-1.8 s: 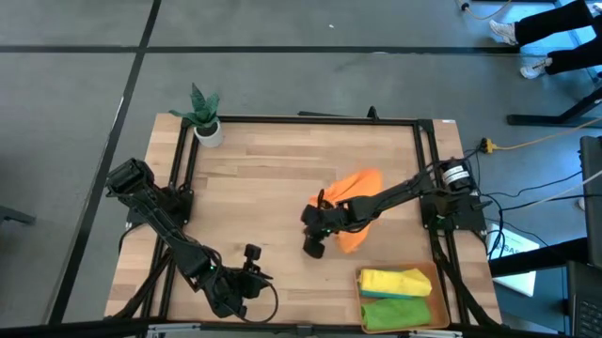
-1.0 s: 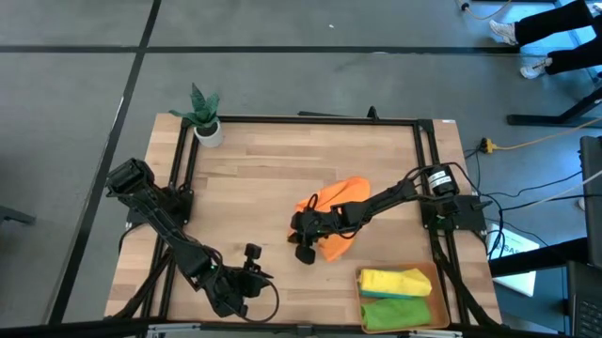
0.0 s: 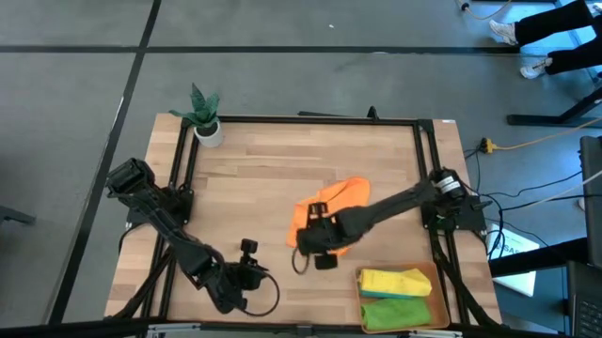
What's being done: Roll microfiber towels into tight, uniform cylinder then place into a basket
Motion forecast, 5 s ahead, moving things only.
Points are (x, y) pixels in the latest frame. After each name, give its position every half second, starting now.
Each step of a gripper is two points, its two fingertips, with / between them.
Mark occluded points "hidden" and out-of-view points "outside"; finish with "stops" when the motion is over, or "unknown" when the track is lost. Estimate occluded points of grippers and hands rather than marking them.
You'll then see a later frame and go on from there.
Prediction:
orange microfiber towel: (331, 217) (331, 217) (331, 217) (331, 217) (330, 217) (326, 219) (324, 219) (324, 219) (319, 217) (307, 211) (291, 204)
robot's left gripper: (268, 271)/(268, 275) (279, 256)/(279, 260) (288, 244)/(287, 247) (287, 244)/(286, 247) (284, 243)/(284, 244) (275, 242)/(275, 242) (274, 242)/(274, 242) (274, 242)/(274, 242) (270, 237)/(270, 237) (253, 214)/(253, 214) (241, 222)/(241, 222)
robot's right gripper: (309, 240)/(308, 231) (334, 263)/(334, 254) (338, 273)/(338, 264) (337, 272)/(337, 263) (336, 273)/(336, 263) (330, 275)/(329, 266) (324, 271)/(321, 263) (321, 263)/(319, 258) (324, 254)/(324, 254) (323, 231)/(323, 230) (320, 184)/(320, 184)

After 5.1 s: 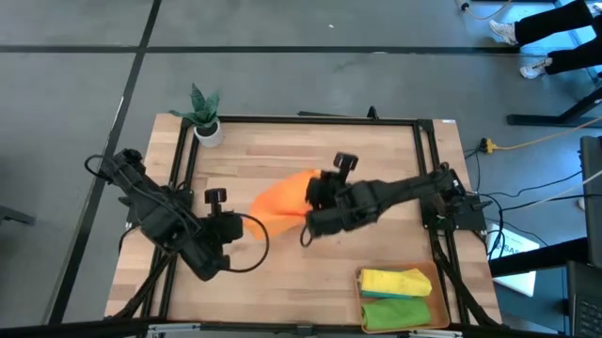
orange microfiber towel: (288, 203) (290, 191) (298, 160) (296, 145) (293, 123) (293, 153) (288, 183) (284, 198) (282, 207) (282, 209) (282, 213)
robot's left gripper: (241, 225)/(241, 225) (243, 222)/(243, 222) (255, 175)/(255, 175) (238, 122)/(238, 122) (223, 99)/(223, 99) (238, 141)/(238, 141) (231, 195)/(231, 195) (230, 230)/(230, 230) (227, 240)/(227, 240) stops
robot's right gripper: (323, 175)/(323, 175) (328, 145)/(329, 144) (339, 129)/(339, 129) (348, 128)/(348, 127) (345, 110)/(345, 110) (342, 147)/(343, 147) (337, 192)/(337, 192) (329, 232)/(329, 232) (328, 244)/(328, 243) (329, 249)/(329, 247) (327, 258)/(327, 255)

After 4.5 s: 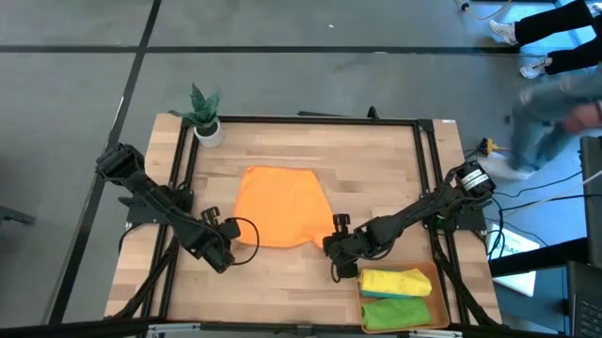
orange microfiber towel: (282, 208) (282, 213) (283, 214) (283, 215) (289, 217) (300, 219) (309, 224) (316, 228) stops
robot's left gripper: (229, 236)/(229, 236) (230, 239)/(230, 239) (230, 239)/(230, 239) (229, 240)/(229, 240) (252, 238)/(252, 238) (299, 239)/(299, 239) (325, 248)/(325, 248) (336, 254)/(336, 254) (339, 254)/(339, 254) (339, 253)/(339, 253) (339, 249)/(337, 255)
robot's right gripper: (329, 247)/(329, 245) (327, 258)/(327, 255) (328, 260)/(328, 258) (331, 266)/(330, 258) (332, 248)/(332, 240) (337, 239)/(338, 231) (339, 238)/(340, 229) (347, 235)/(349, 226) stops

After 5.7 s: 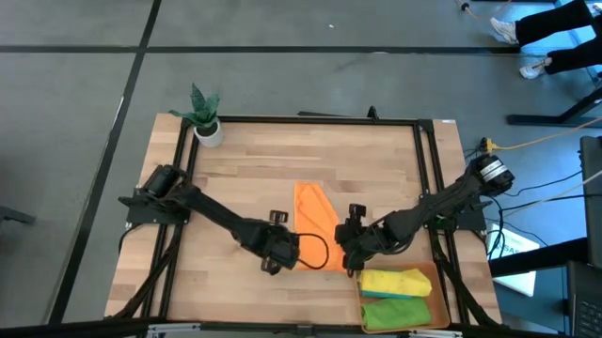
robot's left gripper: (285, 237)/(284, 242) (265, 234)/(265, 240) (261, 239)/(262, 245) stops
robot's right gripper: (337, 239)/(338, 230) (308, 232)/(309, 223) (299, 209)/(300, 201) (298, 208)/(299, 200) (299, 205)/(300, 197) (299, 205)/(300, 199) (302, 203)/(302, 203) (325, 198)/(325, 198) (346, 182)/(346, 182) (345, 188)/(346, 185) (332, 195)/(336, 186)

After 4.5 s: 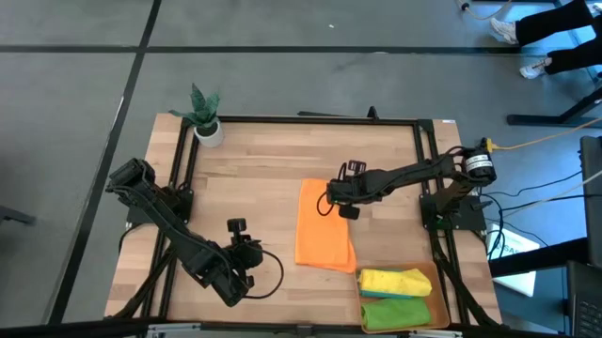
orange microfiber towel: (325, 225) (325, 225) (322, 225) (302, 226) (297, 226) stops
robot's left gripper: (261, 242)/(261, 247) (261, 242)/(261, 247) (261, 242)/(261, 248) (261, 242)/(261, 248) (261, 247)/(261, 253) (272, 264)/(271, 270) (275, 262)/(273, 267) (276, 261)/(274, 267) stops
robot's right gripper: (345, 188)/(346, 185) (332, 195)/(336, 186) (321, 222)/(323, 212) (296, 224)/(297, 214) (295, 231)/(294, 219) (323, 261)/(318, 250) (325, 269)/(321, 257) stops

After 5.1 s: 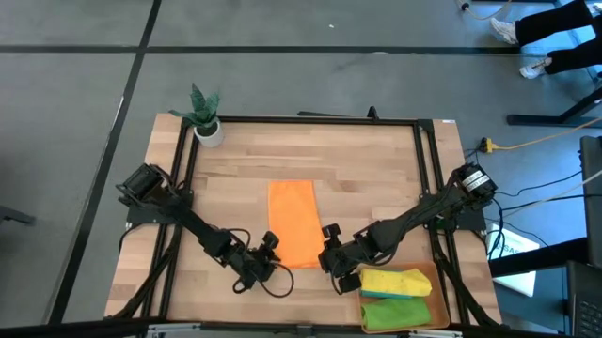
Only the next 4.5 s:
orange microfiber towel: (296, 226) (296, 227) (298, 221) (298, 223) (298, 223) (293, 225) (283, 226) (279, 227) (274, 231) (271, 231)
robot's left gripper: (280, 261)/(277, 266) (277, 261)/(276, 262) (286, 256)/(286, 256) (291, 258)/(291, 258) (291, 258)/(291, 258) (287, 258)/(287, 258) (282, 254)/(282, 254) (273, 262)/(273, 262) (261, 266)/(261, 266) (255, 269)/(255, 269)
robot's right gripper: (325, 269)/(321, 257) (326, 269)/(322, 258) (318, 270)/(315, 258) (310, 263)/(309, 252) (312, 268)/(310, 257) (313, 265)/(312, 254) (316, 267)/(315, 256) (316, 263)/(316, 258) (314, 268)/(314, 268) (302, 252)/(302, 252)

